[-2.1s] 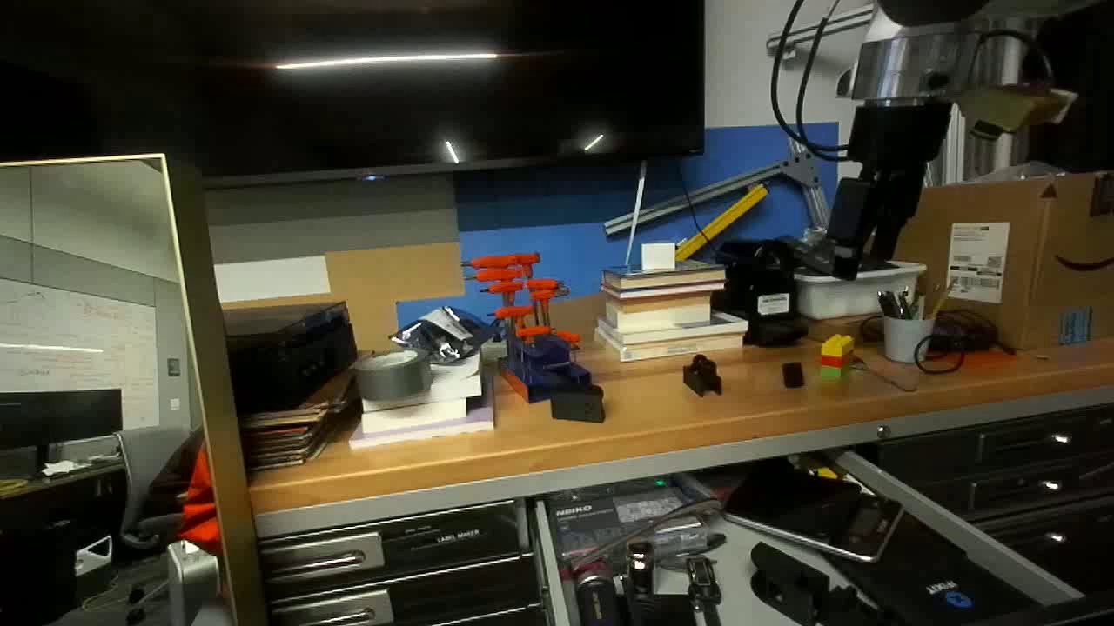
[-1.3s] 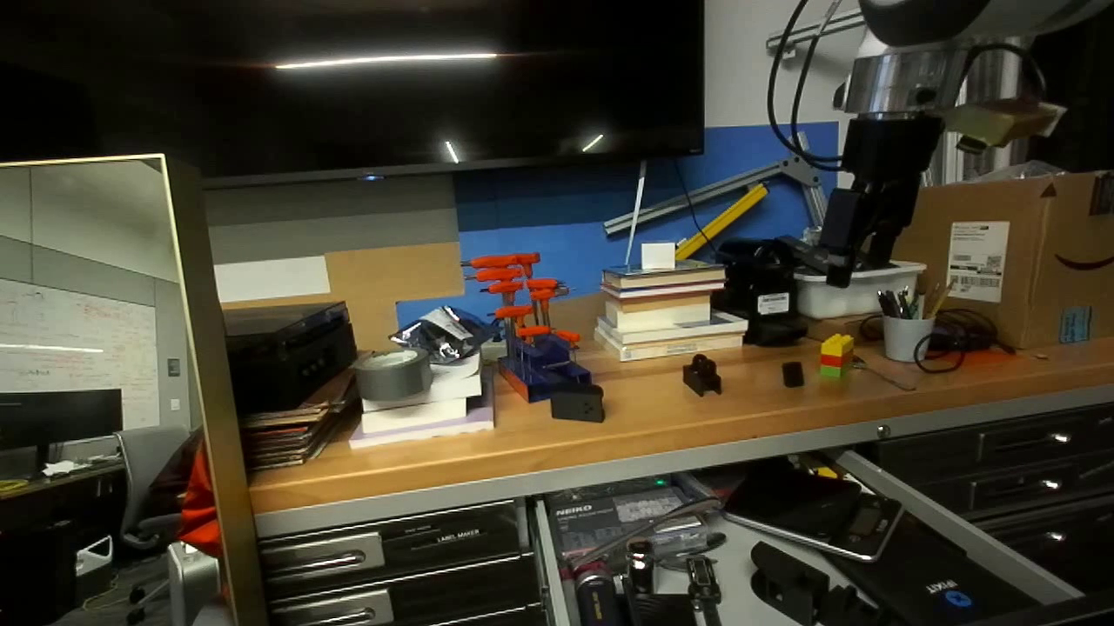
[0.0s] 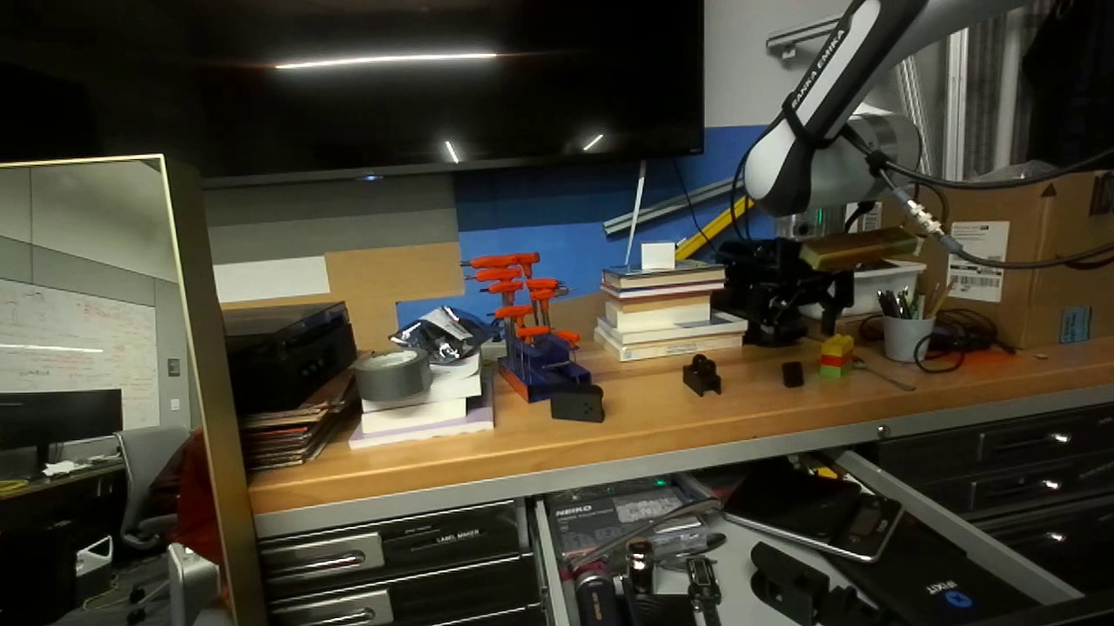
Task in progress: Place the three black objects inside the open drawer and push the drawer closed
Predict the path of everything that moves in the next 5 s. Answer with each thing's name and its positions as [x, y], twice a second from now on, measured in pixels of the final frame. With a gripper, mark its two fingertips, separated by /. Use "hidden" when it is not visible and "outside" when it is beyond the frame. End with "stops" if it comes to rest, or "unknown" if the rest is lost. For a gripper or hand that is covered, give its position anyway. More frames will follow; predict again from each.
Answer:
small black block: [792, 374] [792, 374] [792, 374] [792, 374] [800, 379] [827, 400] [817, 429] [762, 464] [736, 490] [738, 509] [744, 527]
gripper: [826, 334]/[776, 346] [821, 357]/[771, 364] [820, 373]/[770, 378] [810, 379]/[780, 381] [809, 384]/[793, 386] [844, 412]/[829, 414] [831, 438]/[816, 438] [765, 471]/[749, 471] [738, 487]/[720, 487] [754, 515]/[735, 515] [761, 540]/[742, 540]

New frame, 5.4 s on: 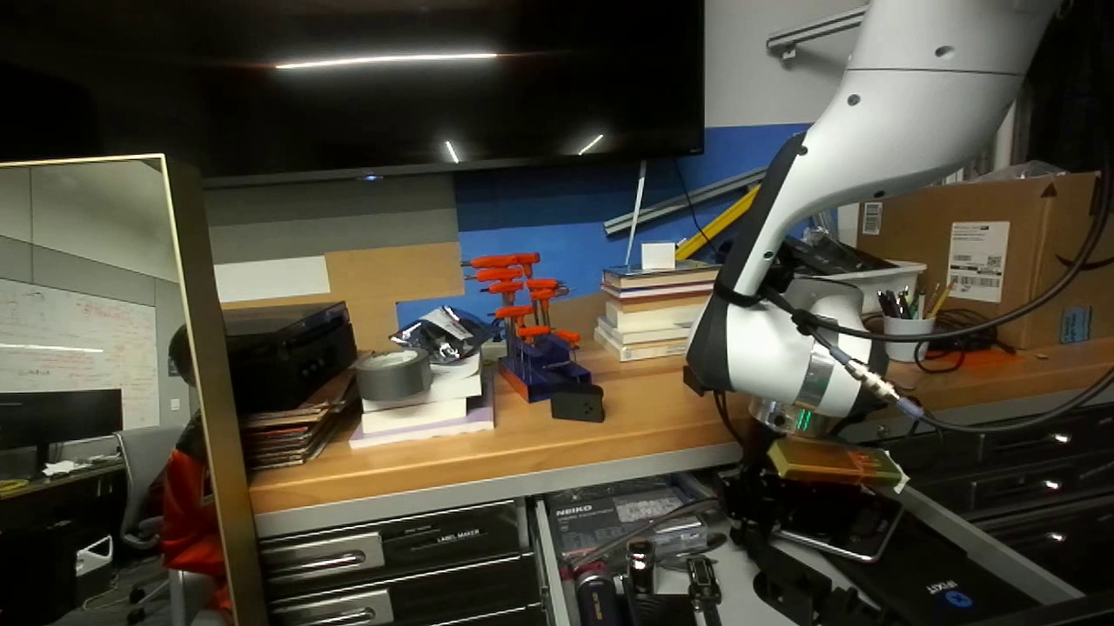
black clamp bracket: [701, 376] [701, 376] [701, 376] [701, 376] [701, 376] [701, 376] [704, 376] [721, 378] [748, 395] [788, 427] [781, 456]
gripper: [759, 542]/[737, 541] [774, 510]/[722, 510] [786, 409]/[733, 414] [749, 345]/[698, 346] [727, 359]/[680, 362] [726, 369]/[681, 374] [721, 380]/[691, 385] [729, 385]/[710, 388] [756, 403]/[734, 406] [793, 437]/[772, 440] [816, 466]/[800, 469]

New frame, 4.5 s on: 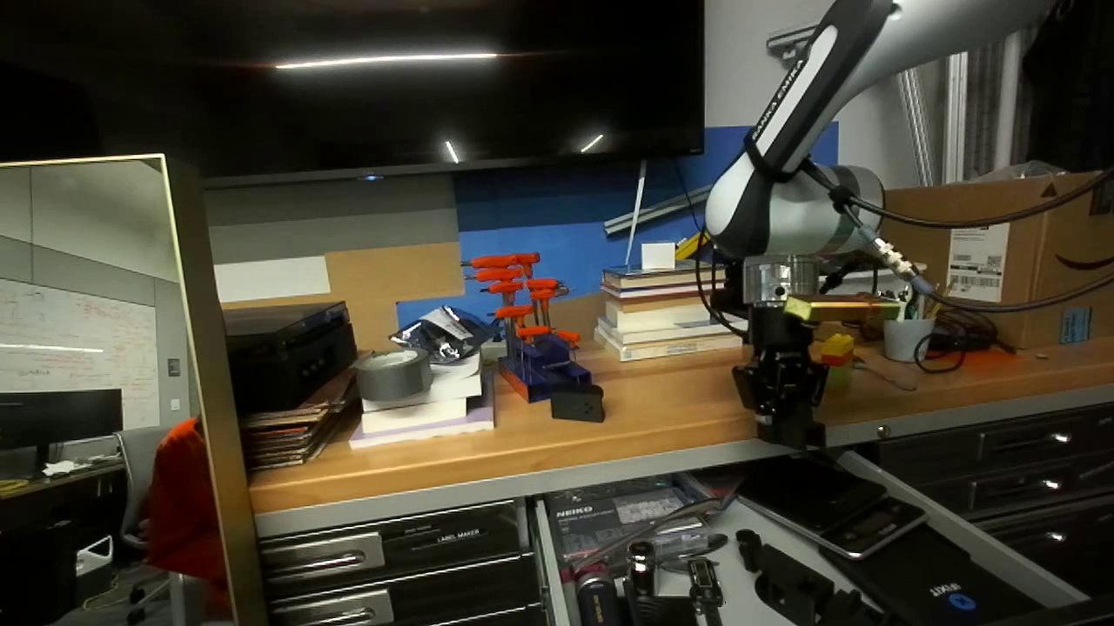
black clamp bracket: [790, 429] [781, 458] [771, 486] [762, 514] [764, 525] [768, 530] [772, 536] stops
gripper: [796, 439]/[775, 442] [816, 468]/[800, 471] [787, 492]/[772, 496] [763, 514]/[748, 520] [765, 523]/[751, 529] [767, 523]/[753, 529] [775, 519]/[750, 529] [775, 487]/[736, 499] [760, 434]/[714, 440] [710, 401]/[652, 404] [675, 386]/[611, 389]

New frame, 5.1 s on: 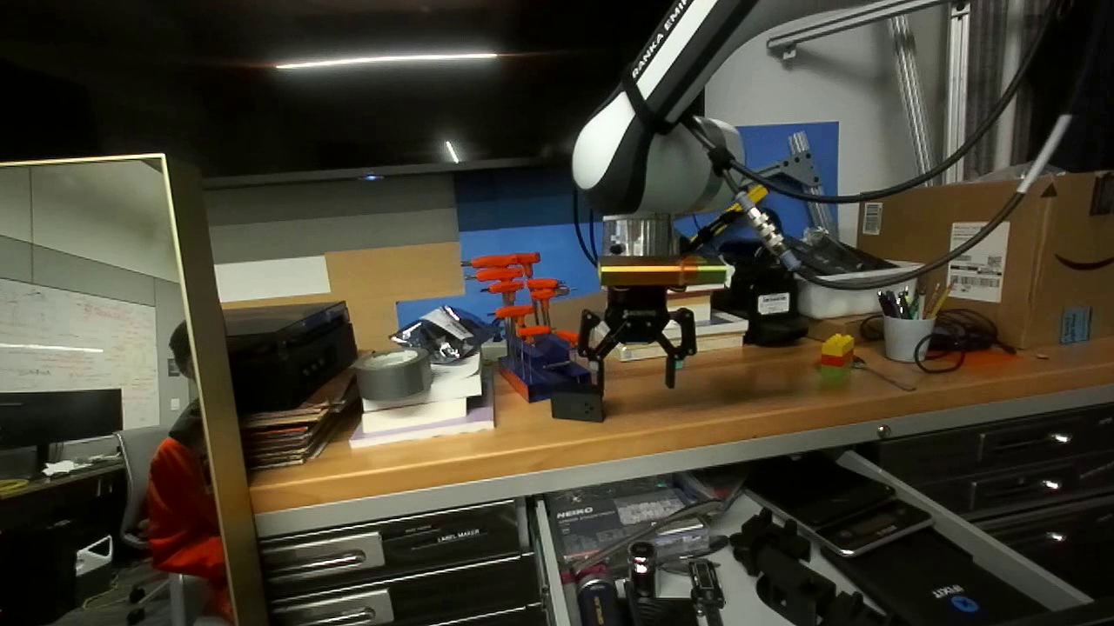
black rectangular case: [578, 403] [578, 403] [578, 403] [578, 403] [578, 403] [578, 403] [605, 404] [640, 404] [674, 405] [718, 440] [758, 481]
gripper: [669, 385]/[605, 387] [644, 376]/[587, 387] [625, 371]/[583, 388] [605, 364]/[579, 386] [599, 383]/[579, 403] [595, 393]/[576, 413] [590, 405]/[578, 419] [614, 403]/[602, 413] [691, 404]/[674, 412] [748, 428]/[723, 434] [787, 488]/[755, 491]

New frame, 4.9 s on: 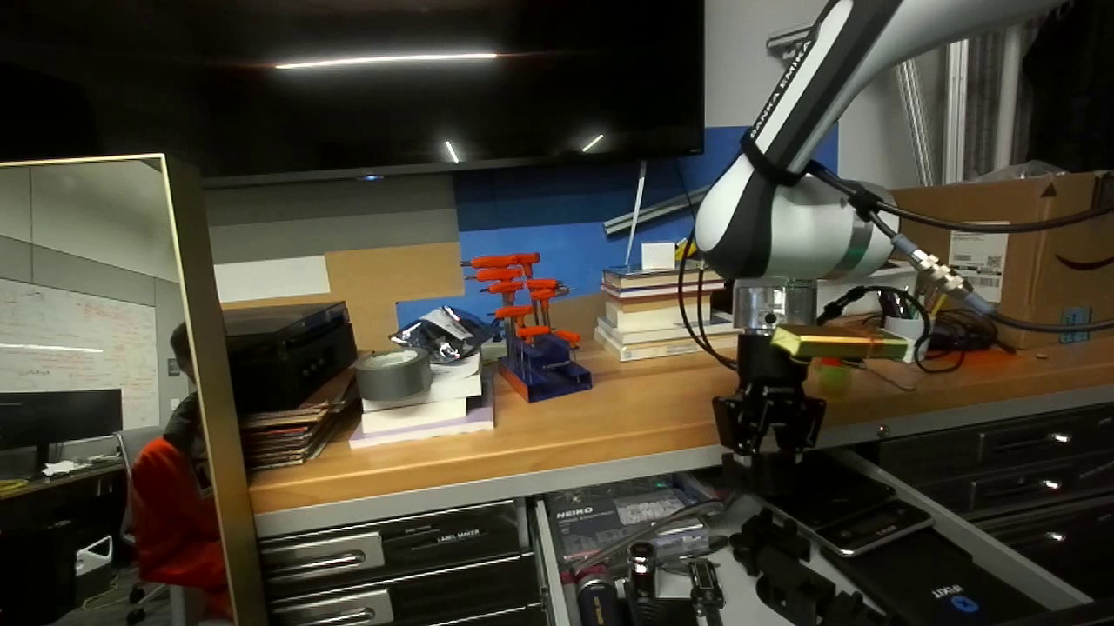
black rectangular case: [757, 475] [765, 523] [759, 546] [762, 566] [768, 577] [775, 584] [784, 572] stops
gripper: [783, 481]/[752, 484] [797, 530]/[761, 530] [790, 559]/[753, 557] [785, 594]/[747, 594] [784, 609]/[744, 607] [801, 607]/[744, 607] [834, 578]/[756, 579] [854, 554]/[771, 541] [868, 518]/[789, 495] [899, 527]/[825, 493] [992, 571]/[918, 527]

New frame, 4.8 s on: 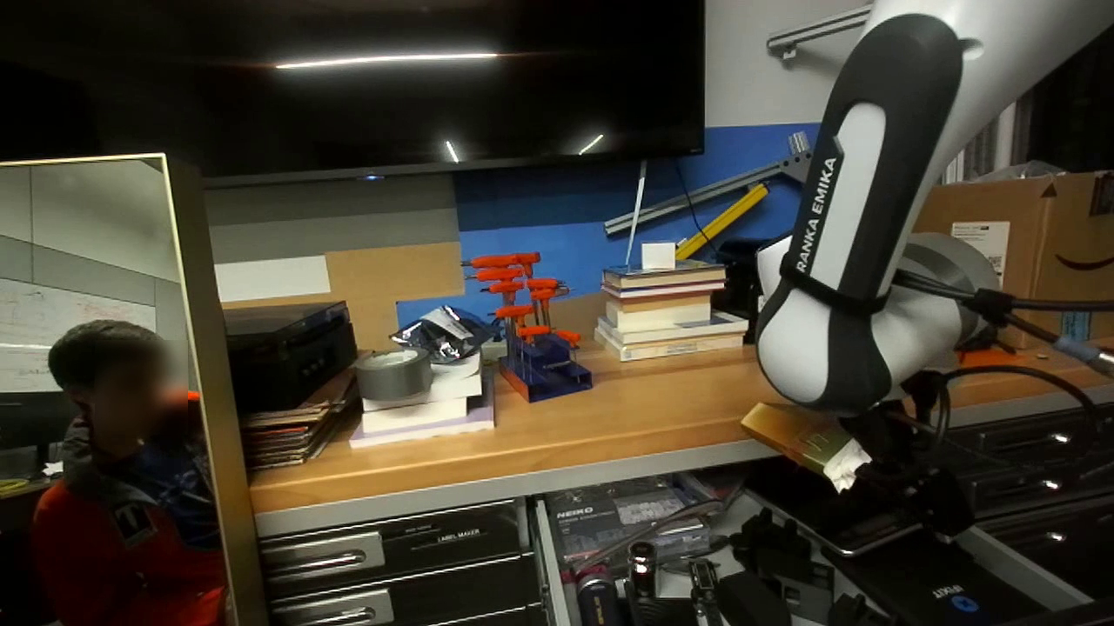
black rectangular case: [788, 572] [788, 572] [788, 572] [788, 572] [772, 561] [732, 534] [691, 506] hidden hidden hidden hidden
black metal drawer: [801, 563] [801, 563] [801, 563] [801, 563] [792, 561] [770, 556] [748, 550] [726, 537] stops
gripper: [944, 550]/[871, 510] outside/[982, 578] outside outside outside outside/[807, 616] [798, 586]/[729, 543] [748, 544]/[685, 508] [764, 520]/[698, 488] [827, 527]/[752, 496] [905, 578]/[814, 550]

